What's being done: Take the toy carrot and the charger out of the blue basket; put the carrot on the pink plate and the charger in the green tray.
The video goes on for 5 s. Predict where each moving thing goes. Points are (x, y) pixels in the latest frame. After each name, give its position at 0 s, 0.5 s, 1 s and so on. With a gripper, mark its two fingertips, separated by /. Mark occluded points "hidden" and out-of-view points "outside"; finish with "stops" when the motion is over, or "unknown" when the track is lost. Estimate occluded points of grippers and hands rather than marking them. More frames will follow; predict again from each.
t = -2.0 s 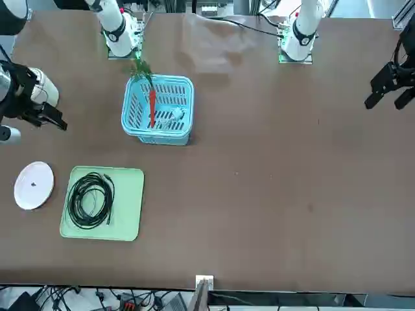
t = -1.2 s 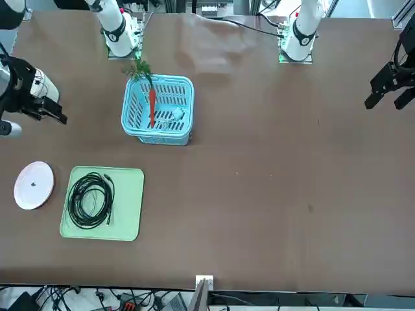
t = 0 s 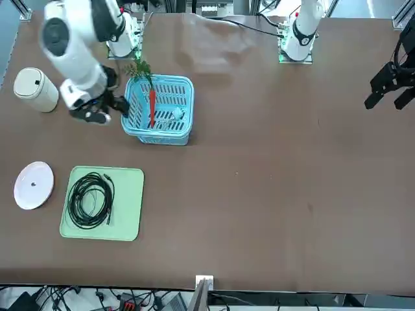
toy carrot with green leaves: (148, 94) (148, 94) (148, 94) (148, 94) (148, 94) (150, 95) (151, 96) (151, 95) (144, 91) (134, 84) (108, 90)
left gripper: (127, 117)/(128, 106) (150, 114)/(153, 102) (153, 110)/(156, 101) (156, 107)/(160, 98) (155, 103)/(165, 101) (154, 102)/(166, 101) (154, 102)/(165, 101) (152, 100)/(160, 99) (146, 94)/(153, 93) (134, 87)/(142, 87) (109, 93)/(118, 92)

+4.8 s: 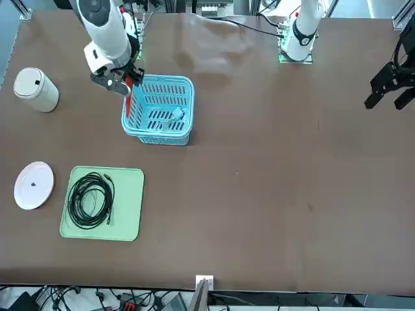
toy carrot with green leaves: (129, 82) (87, 98) (44, 114) (17, 137) (15, 163) (19, 176) (20, 179) (33, 177) (37, 177) stops
left gripper: (129, 85)/(137, 85) (90, 100)/(98, 99) (51, 116)/(58, 114) (23, 138)/(31, 136) (19, 163)/(28, 161) (23, 176)/(31, 175) (23, 180)/(32, 179) (32, 180)/(33, 173) (36, 178)/(33, 169) (47, 157)/(43, 148) (78, 135)/(76, 125)

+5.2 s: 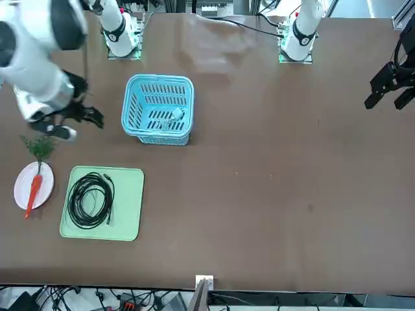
left gripper: (102, 128)/(102, 117) (145, 124)/(149, 113) (156, 124)/(160, 114) (161, 128)/(165, 117) (165, 130)/(169, 123) (166, 130)/(171, 125) (166, 130)/(170, 125) (165, 129)/(168, 126) (165, 129)/(167, 126) stops

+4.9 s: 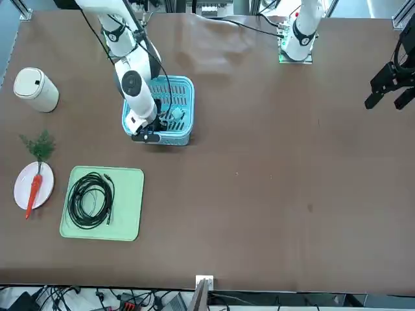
pale blue charger with cable: (171, 118) (167, 117) (159, 111) (159, 101) (147, 93) (127, 110) (107, 161) (112, 185) (118, 199) (117, 204) (113, 207)
left gripper: (163, 128)/(166, 125) (160, 122)/(163, 119) (155, 112)/(158, 109) (154, 98)/(157, 95) (143, 90)/(146, 87) (115, 111)/(119, 109) (99, 160)/(102, 157) (106, 188)/(109, 185) (115, 202)/(118, 199) (113, 208)/(115, 203) (108, 212)/(108, 205)

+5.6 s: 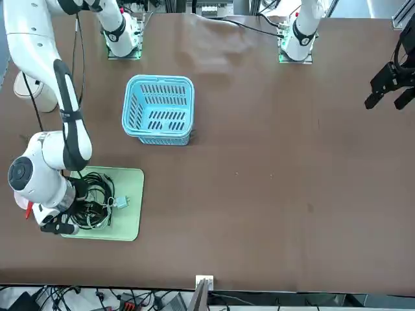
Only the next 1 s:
left gripper: (102, 217)/(101, 207) (83, 200)/(80, 189) (74, 191)/(70, 179)

